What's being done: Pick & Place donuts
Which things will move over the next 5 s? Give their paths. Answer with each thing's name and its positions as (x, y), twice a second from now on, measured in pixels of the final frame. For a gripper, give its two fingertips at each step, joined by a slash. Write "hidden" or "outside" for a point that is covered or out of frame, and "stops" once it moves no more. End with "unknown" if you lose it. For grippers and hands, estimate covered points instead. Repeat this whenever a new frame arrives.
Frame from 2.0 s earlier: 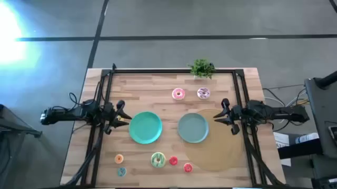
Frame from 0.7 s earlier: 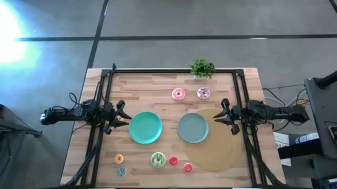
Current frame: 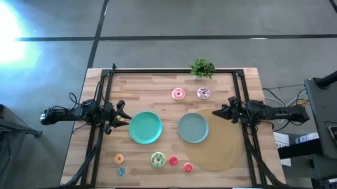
white donut with chocolate stripes: (204, 93) (204, 93) (204, 93) hidden hidden (203, 95) (196, 120) stops
robot's right gripper: (213, 113)/(212, 112) (210, 102)/(211, 103) (208, 99)/(212, 101) (204, 95)/(209, 95) (203, 95)/(207, 95) (204, 94)/(204, 94) (199, 121)/(199, 121) (194, 123)/(197, 120) (185, 96)/(190, 93) (179, 95)/(184, 91) (181, 95)/(182, 94)

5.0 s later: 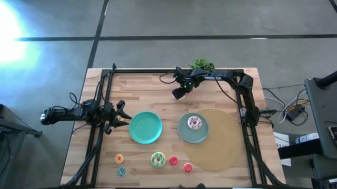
large pink donut: (179, 94) (191, 102) (198, 129) (197, 135) stops
robot's left gripper: (132, 120)/(130, 124) (132, 120)/(130, 124) (132, 120)/(130, 124) (132, 120)/(130, 124) (132, 120)/(130, 124) (132, 120)/(130, 124) (125, 105)/(122, 107) (126, 94)/(124, 94) (142, 130)/(143, 133) (146, 149)/(150, 150) (150, 156)/(153, 158)
robot's right gripper: (181, 95)/(182, 94) (195, 104)/(195, 104) (200, 127)/(200, 127) (197, 134)/(198, 129) (195, 129)/(197, 123) (189, 128)/(190, 123) (186, 129)/(188, 123) (182, 121)/(185, 117) (189, 111)/(192, 106) (192, 108)/(194, 103) (195, 110)/(197, 104)

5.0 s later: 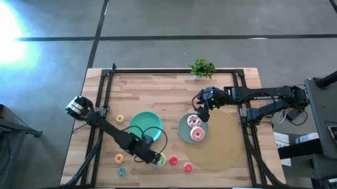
green striped donut: (158, 160) (158, 160) (161, 155) (164, 150) (186, 128) (190, 128) (185, 129) (179, 130) stops
robot's left gripper: (150, 156)/(153, 158) (150, 157)/(156, 160) (154, 158)/(159, 161) (162, 148)/(162, 148) (187, 120)/(187, 120) (185, 126)/(188, 127) (174, 120)/(177, 123) (147, 114)/(151, 117) (167, 127)/(170, 130) (171, 124)/(174, 127) (175, 125)/(177, 128)
robot's right gripper: (195, 110)/(197, 104) (195, 110)/(197, 104) (195, 109)/(197, 103) (198, 108)/(200, 102) (204, 102)/(207, 96) (206, 101)/(208, 95) (205, 101)/(208, 96) (203, 102)/(206, 96) (200, 106)/(203, 101) stops

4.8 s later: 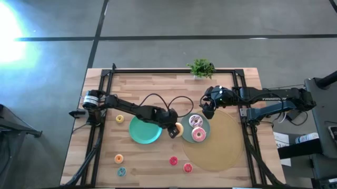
white donut with chocolate stripes: (196, 121) (197, 122) (197, 122) (197, 122) (197, 122) (197, 122) (197, 122) (198, 122) (199, 124) (199, 127) (199, 128)
large pink donut: (199, 134) (200, 134) (201, 134) (201, 134) (201, 134) (201, 134) (201, 134) (201, 134) (202, 137) (204, 140) (204, 141)
green striped donut: (177, 130) (178, 129) (179, 129) (182, 123) (183, 122) (182, 124) (183, 124) (188, 124) (191, 127) (193, 130) (192, 131)
gray-blue plate: (195, 128) (196, 128) (197, 128) (197, 128) (197, 128) (197, 128) (197, 128) (197, 128) (198, 131) (199, 134) (199, 134)
robot's left gripper: (174, 124)/(176, 127) (176, 126)/(178, 128) (178, 129)/(178, 129) (184, 119)/(184, 119) (185, 119)/(185, 119) (183, 122)/(183, 122) (184, 122)/(184, 122) (182, 118)/(184, 120) (175, 113)/(178, 117) (168, 113)/(171, 117) (167, 111)/(171, 116)
robot's right gripper: (200, 106)/(203, 100) (200, 105)/(202, 100) (196, 112)/(196, 106) (193, 121)/(192, 114) (191, 124)/(188, 114) (189, 123)/(186, 115) (186, 125)/(184, 119) (189, 124)/(189, 123) (194, 127)/(194, 126) (193, 129)/(194, 128) (194, 132)/(195, 132)

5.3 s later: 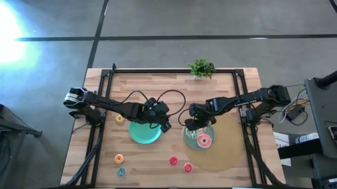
robot's left gripper: (166, 111)/(169, 116) (164, 111)/(167, 116) (164, 111)/(167, 116) (153, 110)/(156, 115) (127, 106)/(132, 109) (114, 114)/(119, 116) (116, 118)/(120, 119) (125, 117)/(125, 117) (138, 112)/(138, 112) (139, 122)/(140, 123) (139, 121)/(142, 123)
robot's right gripper: (193, 130)/(195, 130) (192, 135)/(195, 134) (198, 134)/(202, 132) (199, 129)/(203, 126) (204, 122)/(208, 119) (200, 122)/(203, 119) stops

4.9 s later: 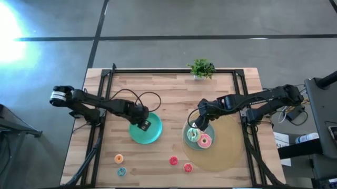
small yellow donut: hidden hidden hidden hidden hidden hidden (144, 135) hidden (151, 130) (154, 124) (157, 118)
robot's left gripper: (141, 123)/(144, 124) (141, 120)/(144, 123) (140, 119)/(143, 121) (140, 119)/(143, 121) (141, 121)/(143, 124) (139, 132)/(141, 135) (140, 133)/(143, 136) (144, 135)/(145, 137) (150, 129)/(150, 129) (156, 119)/(156, 119) (157, 116)/(157, 116)
robot's right gripper: (198, 121)/(202, 117) (184, 119)/(186, 116) (155, 124)/(156, 124) (143, 126)/(143, 125) (146, 124)/(147, 123) (153, 122)/(153, 121) (168, 117)/(169, 115) (179, 115)/(180, 113) (173, 120)/(172, 117) (165, 117)/(163, 112) (166, 120)/(162, 114)

